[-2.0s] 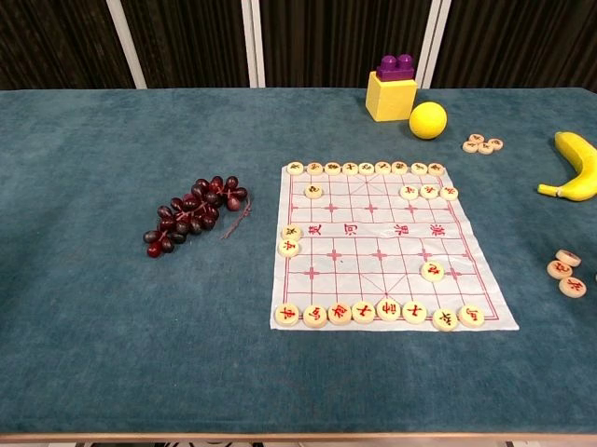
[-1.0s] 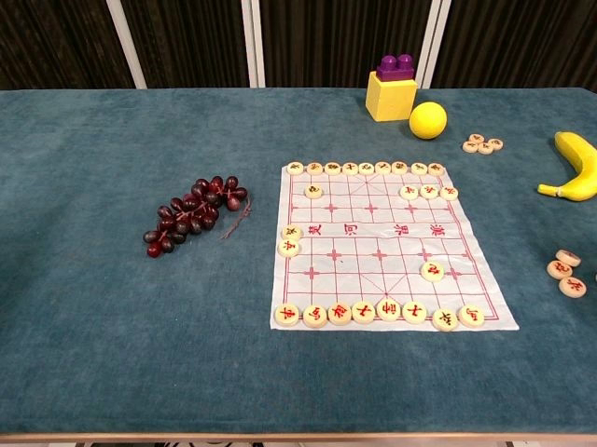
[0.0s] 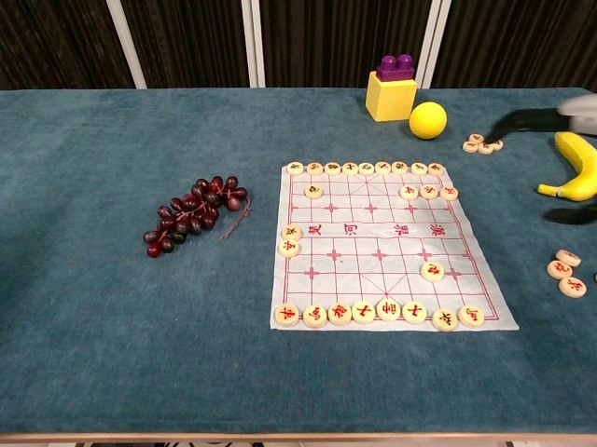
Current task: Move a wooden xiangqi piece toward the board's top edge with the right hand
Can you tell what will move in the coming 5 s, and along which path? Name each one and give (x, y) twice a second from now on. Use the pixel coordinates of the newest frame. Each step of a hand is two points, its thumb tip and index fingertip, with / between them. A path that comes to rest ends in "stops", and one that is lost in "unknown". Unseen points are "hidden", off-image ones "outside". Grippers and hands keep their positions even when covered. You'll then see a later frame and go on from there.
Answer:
wooden xiangqi piece with red character: (432, 271) (432, 271) (432, 271) (432, 271) (432, 271) (432, 271) (432, 271) (432, 272) (433, 257) (438, 216) (440, 176)
right robot hand: (545, 216)/(485, 142) (431, 250)/(391, 208) (438, 265)/(406, 232) (447, 273)/(420, 246) (446, 282)/(423, 258) (444, 283)/(423, 261) (442, 282)/(424, 261) (438, 284)/(423, 264) (437, 268)/(425, 250) (442, 227)/(430, 208) (443, 185)/(434, 169)

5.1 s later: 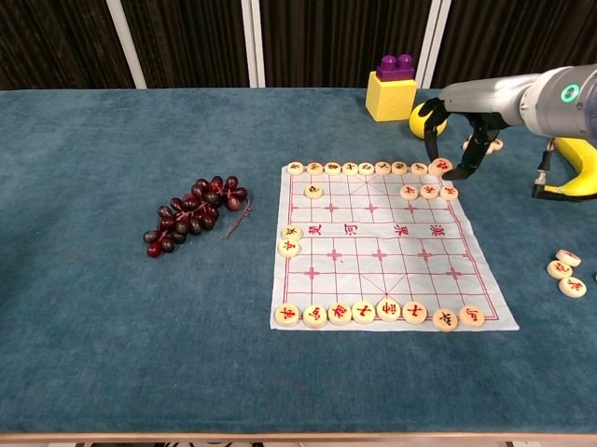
wooden xiangqi piece with red character: (440, 168) (426, 156) (417, 151) (408, 150) (403, 152) (405, 152) (406, 156) (407, 159) (406, 161) stops
right robot hand: (443, 176)/(435, 161) (428, 164)/(420, 149) (418, 158)/(412, 144) (408, 159)/(404, 144) (403, 160)/(400, 144) (405, 161)/(402, 146) (407, 164)/(403, 149) (407, 167)/(403, 152) (406, 169)/(402, 154) (404, 171)/(399, 156) (400, 168)/(392, 150)

